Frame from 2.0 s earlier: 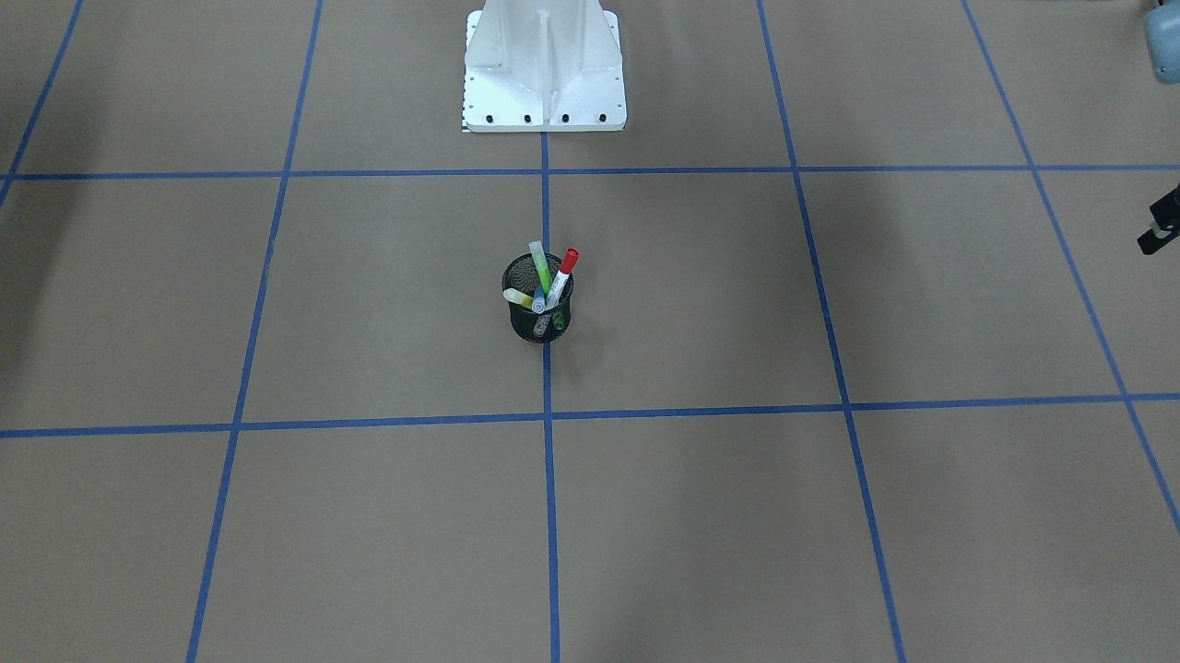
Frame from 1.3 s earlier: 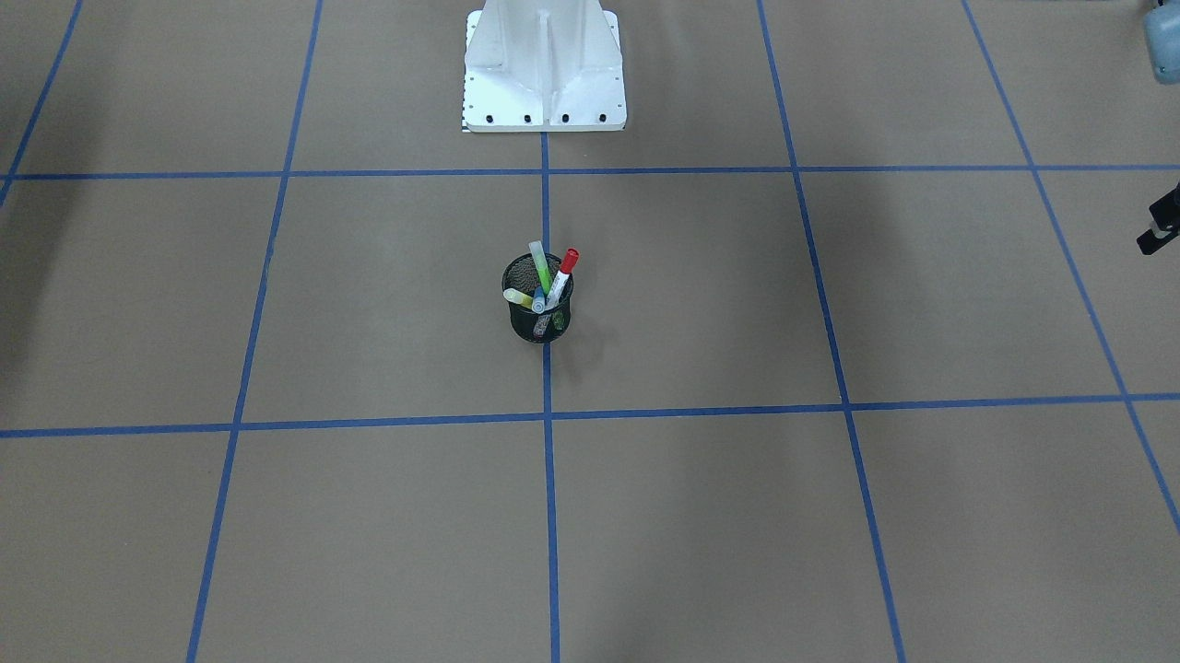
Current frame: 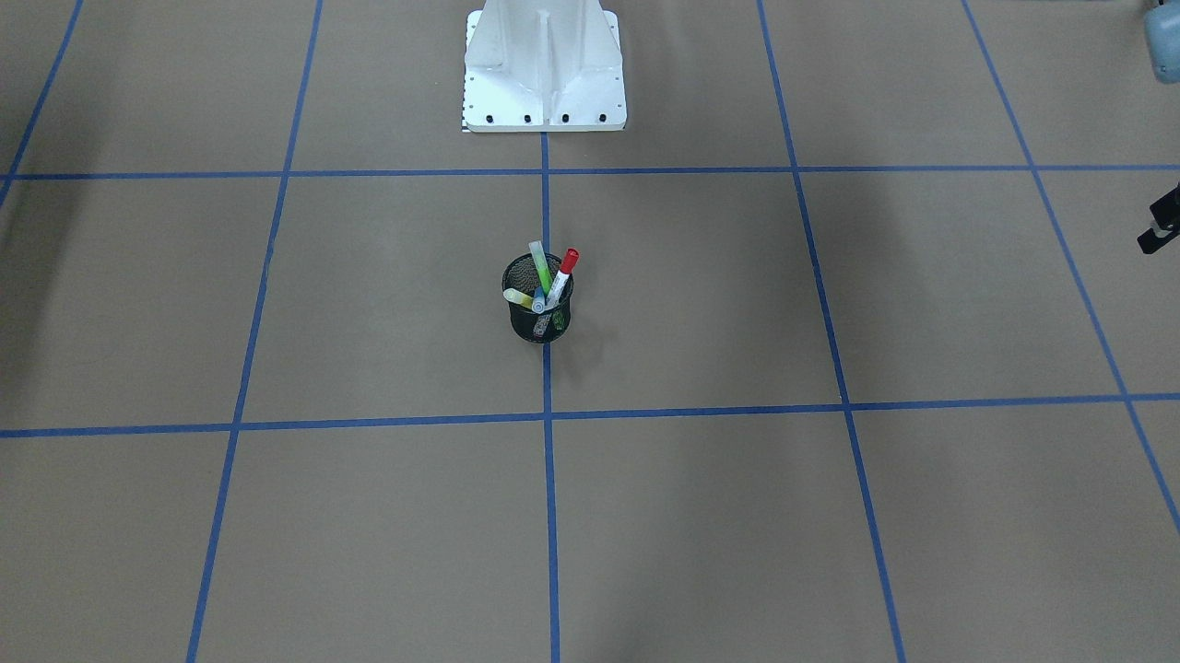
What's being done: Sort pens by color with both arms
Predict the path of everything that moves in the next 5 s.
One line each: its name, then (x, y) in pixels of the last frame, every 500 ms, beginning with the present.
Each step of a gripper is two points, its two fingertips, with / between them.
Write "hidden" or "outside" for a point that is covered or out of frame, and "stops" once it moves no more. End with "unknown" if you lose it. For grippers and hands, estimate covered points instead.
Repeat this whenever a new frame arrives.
robot's right gripper: outside outside outside outside (198, 384)/(128, 369) (358, 355)/(288, 331) (451, 323)/(378, 307) (482, 300)/(404, 283) (518, 294)/(437, 273) (562, 319)/(493, 302) (568, 309)/(515, 295)

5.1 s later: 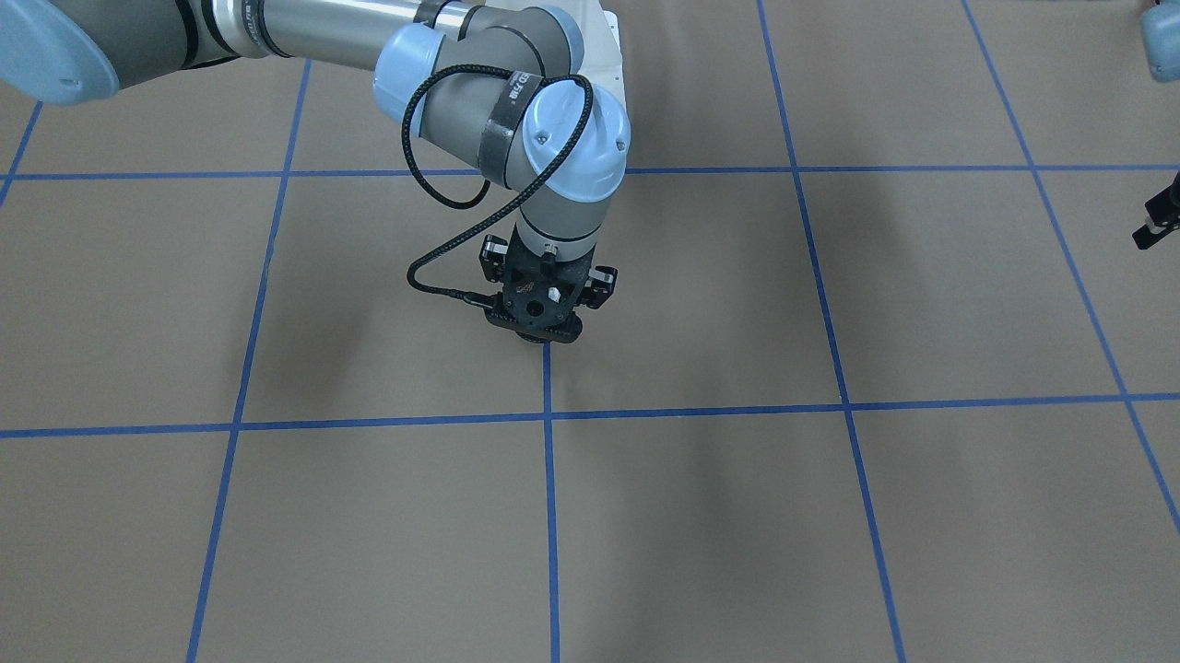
robot's right gripper: (567, 308)/(515, 294) (570, 302)/(526, 290) (559, 299)/(523, 290) (560, 299)/(526, 291) (555, 300)/(523, 294) (550, 304)/(522, 300) (547, 310)/(521, 306) (552, 323)/(531, 320) (556, 323)/(534, 321) (556, 318)/(531, 315) (547, 309)/(523, 306)

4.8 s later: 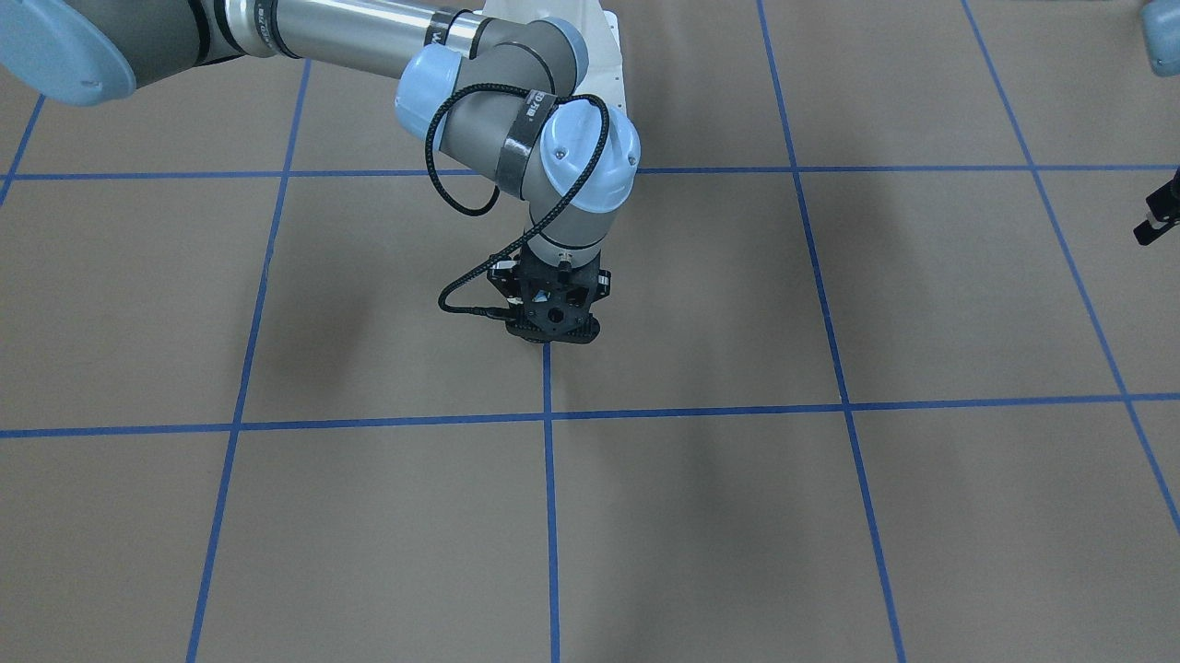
robot's right gripper: (551, 310)/(527, 307) (548, 307)/(525, 304) (542, 307)/(524, 305) (537, 307)/(524, 306) (540, 302)/(527, 301) (541, 299)/(528, 298) (531, 293)/(517, 291) (514, 282)/(500, 280) (476, 279)/(460, 275) (387, 296)/(371, 292) (277, 334)/(260, 330)

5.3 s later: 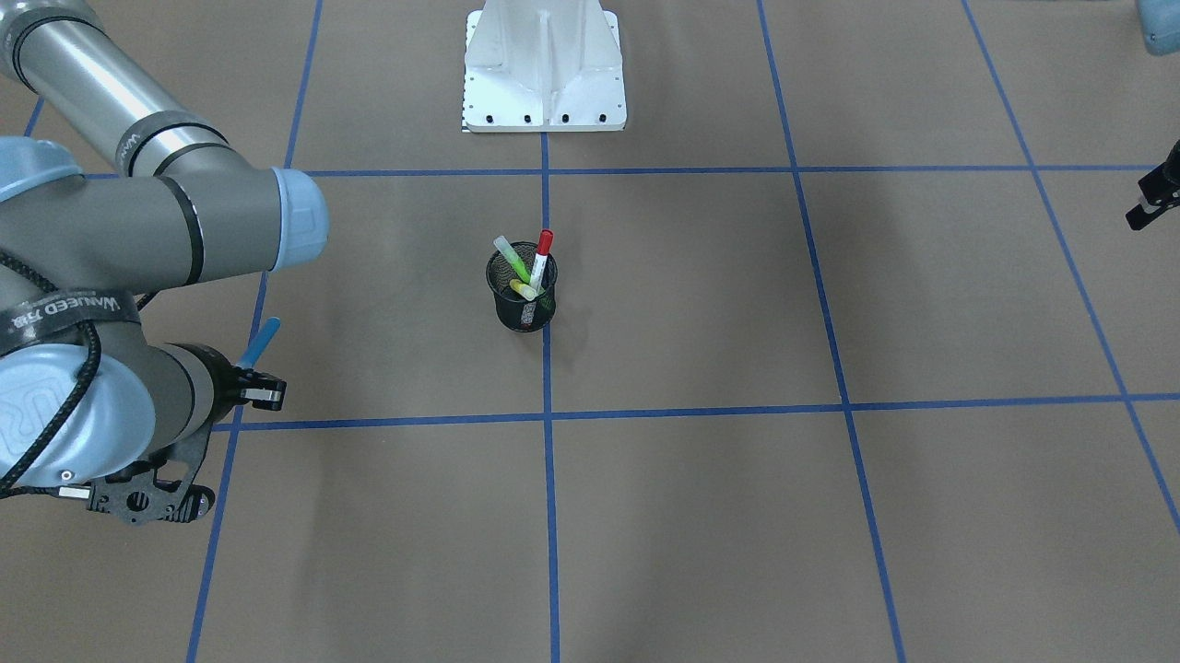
blue pen: (247, 361) (261, 362) (276, 364) (290, 365) (301, 368) (313, 371) (324, 373) (334, 374) stops
robot's left gripper: outside/(1135, 224) outside/(1133, 223) outside/(1131, 224) outside/(1129, 222) outside/(1129, 222) outside/(1128, 221) outside/(1129, 222) outside/(1127, 222) (1175, 236)/(1099, 230) (1058, 238)/(988, 231) (930, 237)/(866, 226)
robot's right gripper: (248, 377)/(231, 375) (262, 379)/(245, 378) (282, 378)/(266, 378) (296, 377)/(280, 379) (302, 381)/(287, 383) (317, 383)/(303, 384) (329, 381)/(316, 383) (336, 380)/(309, 384) (336, 387)/(291, 392) (227, 405)/(142, 400) (27, 399)/outside

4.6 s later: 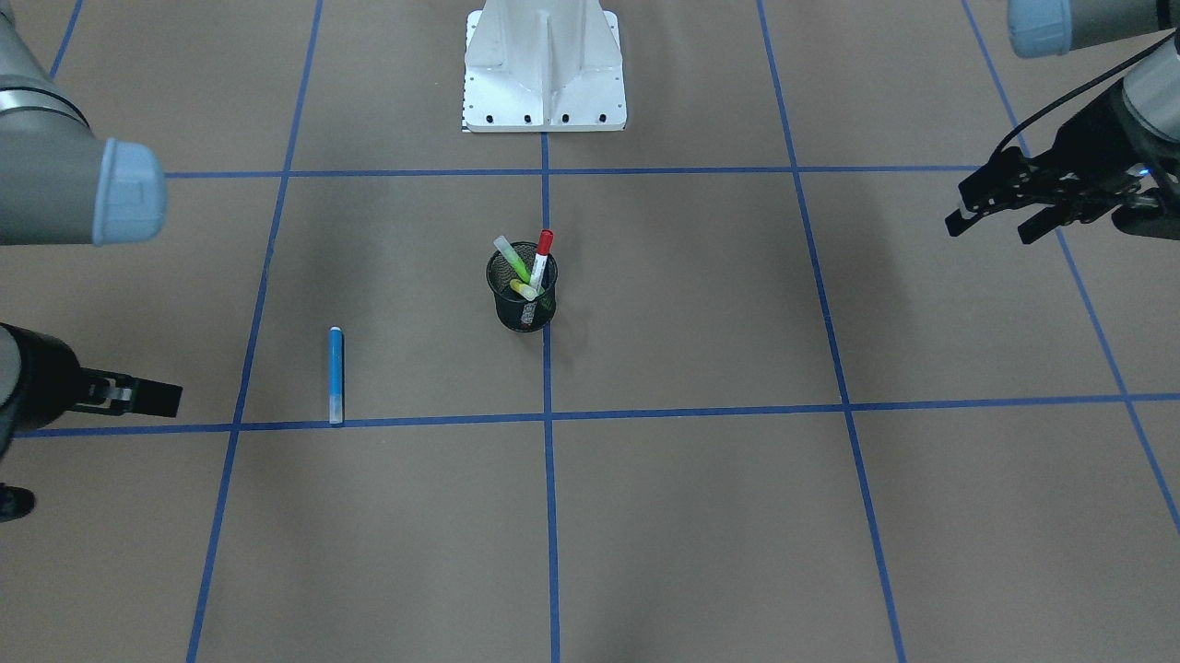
robot's left gripper: (1021, 238)/(952, 229) (893, 236)/(830, 225) (793, 221)/(731, 208) (709, 225)/(647, 212) (646, 236)/(587, 224) (603, 229)/(545, 217) (574, 233)/(519, 222) (567, 245)/(523, 236) (559, 245)/(523, 237) (556, 247)/(526, 240) (558, 251)/(534, 245)
robot's right gripper: (175, 402)/(82, 393) outside outside outside outside outside outside outside outside outside outside

